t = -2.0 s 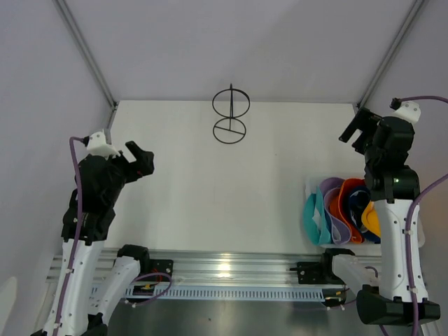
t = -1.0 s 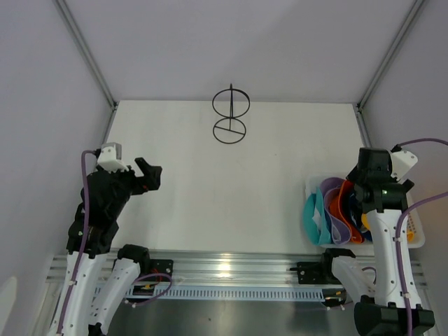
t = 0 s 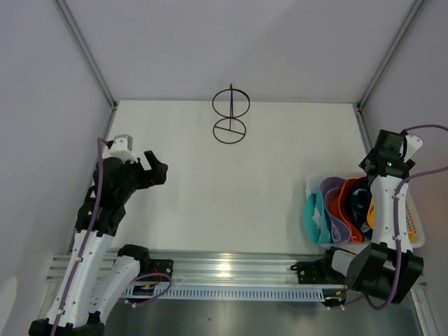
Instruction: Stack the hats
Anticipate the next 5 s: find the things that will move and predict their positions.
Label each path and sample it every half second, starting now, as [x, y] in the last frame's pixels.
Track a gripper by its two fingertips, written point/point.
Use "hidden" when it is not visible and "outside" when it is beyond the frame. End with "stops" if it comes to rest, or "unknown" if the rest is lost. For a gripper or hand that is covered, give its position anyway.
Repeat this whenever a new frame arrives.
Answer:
yellow bucket hat: [388, 214] [387, 210] [361, 179] [291, 117] [233, 153] [228, 142] [224, 141] [219, 143] [219, 142] [215, 140] [207, 121]
robot's left gripper: [141, 169]/[166, 165] [140, 169]/[164, 165] [143, 167]/[167, 165] [179, 138]/[195, 145] [196, 152]/[211, 159] [206, 161]/[223, 170] [210, 152]/[210, 152] [208, 137]/[208, 137] [213, 126]/[213, 126] [204, 128]/[204, 128] [206, 126]/[206, 126]
robot's right gripper: [373, 168]/[389, 180] [374, 177]/[384, 184] [379, 132]/[379, 132] [310, 96]/[310, 96] [245, 133]/[245, 133] [243, 122]/[243, 122] [240, 124]/[240, 124] [239, 126]/[247, 130] [242, 123]/[255, 134] [261, 118]/[271, 135] [236, 125]/[239, 132]

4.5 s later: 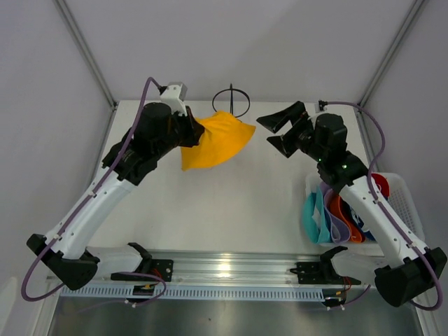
yellow bucket hat: [215, 140] [206, 119] [197, 99] [197, 95] [215, 98] [232, 101] [239, 107] stops
robot's left gripper: [203, 127]/[203, 127] [206, 126]/[206, 126] [174, 113]/[201, 112] [148, 104]/[173, 98] [174, 97]/[197, 94] [169, 96]/[191, 90] [172, 104]/[191, 95] [190, 122]/[200, 108] [205, 119]/[211, 103] [208, 123]/[214, 107] [209, 131]/[215, 117]
robot's right gripper: [259, 119]/[269, 137] [235, 125]/[237, 129] [214, 76]/[214, 76] [198, 76]/[198, 76] [223, 72]/[223, 72] [241, 79]/[241, 79] [257, 95]/[257, 95] [256, 105]/[256, 105] [257, 109]/[257, 110] [260, 99]/[261, 100] [258, 102]/[262, 107]

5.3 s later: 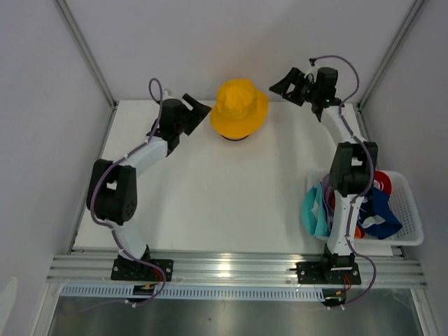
teal bucket hat: [316, 212] [316, 212] [316, 212] [316, 212] [315, 212] [306, 180] [257, 154] [244, 155] [244, 172] [238, 173] [239, 151]
lavender bucket hat: [334, 205] [334, 205] [334, 205] [334, 205] [334, 205] [335, 198] [329, 196] stops
robot's left gripper: [199, 121]/[210, 108] [222, 101]/[245, 108] [289, 181]/[307, 202] [313, 201]/[333, 217] [320, 211]/[322, 213] [306, 186]/[306, 186] [260, 134]/[260, 134] [254, 137]/[254, 137] [232, 189]/[232, 189] [232, 163]/[232, 163] [237, 135]/[237, 135]
robot's right gripper: [271, 89]/[283, 96] [342, 91]/[372, 100] [370, 159]/[395, 179] [360, 157]/[388, 175] [369, 154]/[398, 173] [350, 142]/[379, 155] [309, 129]/[333, 126] [297, 127]/[317, 127] [286, 137]/[305, 137] [268, 153]/[289, 151] [271, 145]/[291, 148]

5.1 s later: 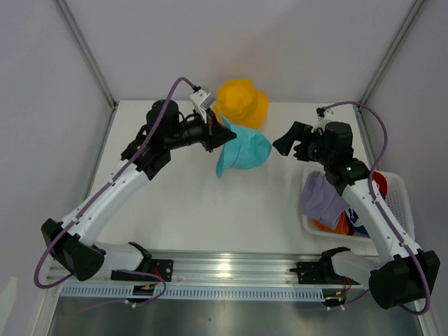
yellow bucket hat: [239, 110] [239, 110] [239, 110] [239, 110] [239, 110] [239, 110] [237, 111] [236, 111] [236, 114] [240, 140] [235, 176]
teal bucket hat: [242, 147] [251, 154] [330, 161] [346, 201] [340, 203] [336, 204] stops
black wire hat stand: hidden hidden hidden [235, 113] hidden [235, 113] [235, 114] [235, 115] [235, 117] [237, 142] hidden
robot's left gripper: [236, 134]/[236, 134] [251, 128]/[251, 128] [328, 140]/[328, 140] [340, 204]/[340, 204] [319, 191]/[330, 199] [263, 122]/[279, 126] [197, 106]/[212, 96] [208, 97]/[218, 88] [222, 95]/[230, 87] [224, 125]/[232, 118] [214, 161]/[224, 156]
robot's right gripper: [275, 143]/[294, 147] [283, 131]/[300, 136] [378, 113]/[404, 133] [370, 135]/[396, 156] [361, 139]/[387, 158] [338, 104]/[364, 117] [268, 88]/[289, 94] [258, 87]/[275, 96] [246, 90]/[262, 99] [243, 110]/[259, 119] [237, 145]/[256, 153]

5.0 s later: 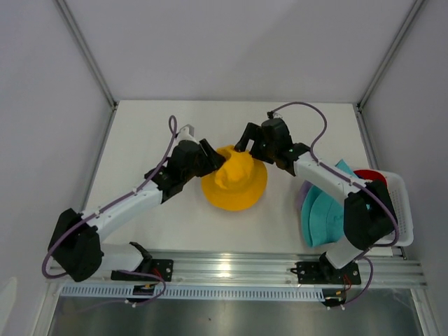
yellow bucket hat: [234, 179] [234, 181] [234, 181] [234, 181] [234, 181] [234, 181] [233, 181] [230, 181] [222, 180] [224, 177] [230, 169]
teal bucket hat: [335, 207] [335, 207] [335, 207] [335, 207] [335, 208] [316, 192] [284, 162] [264, 163] [244, 173] [231, 172] [228, 171]
robot's left gripper: [212, 163]/[223, 158] [190, 143]/[213, 139] [273, 137]/[291, 154] [320, 175]/[337, 193] [333, 187]/[346, 198] [314, 178]/[314, 178] [275, 143]/[275, 143] [253, 146]/[253, 146] [224, 160]/[224, 160] [206, 162]/[206, 162] [202, 176]/[202, 176]
robot's right gripper: [237, 147]/[257, 154] [269, 88]/[293, 94] [371, 106]/[400, 122] [364, 132]/[391, 150] [365, 130]/[394, 147] [345, 138]/[372, 151] [315, 129]/[336, 135] [303, 133]/[321, 139] [293, 136]/[310, 141] [276, 144]/[292, 148] [265, 148]/[282, 151]

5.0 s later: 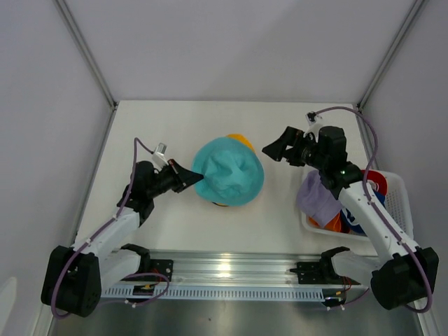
yellow bucket hat: [231, 169] [231, 167] [232, 166] [234, 167] [235, 168] [236, 168] [236, 167] [237, 167] [236, 164] stops
teal bucket hat: [228, 171] [229, 170] [229, 169] [229, 167] [229, 165] [230, 165] [233, 168] [235, 170] [235, 167] stops
robot's left gripper: [202, 176]/[202, 176] [203, 177]/[203, 177] [204, 175]/[204, 175] [201, 174]/[201, 174] [199, 164]/[199, 164] [202, 165]/[202, 165] [207, 173]/[207, 173] [203, 182]/[208, 178] [177, 147]/[194, 142] [190, 148]/[204, 142] [205, 145]/[213, 141]
robot's right gripper: [264, 149]/[281, 153] [256, 153]/[269, 158] [253, 161]/[262, 165] [261, 172]/[261, 172] [266, 157]/[266, 157] [267, 164]/[267, 164] [265, 165]/[265, 165] [265, 165]/[265, 165] [263, 151]/[264, 152] [253, 136]/[254, 137] [247, 140]/[248, 141]

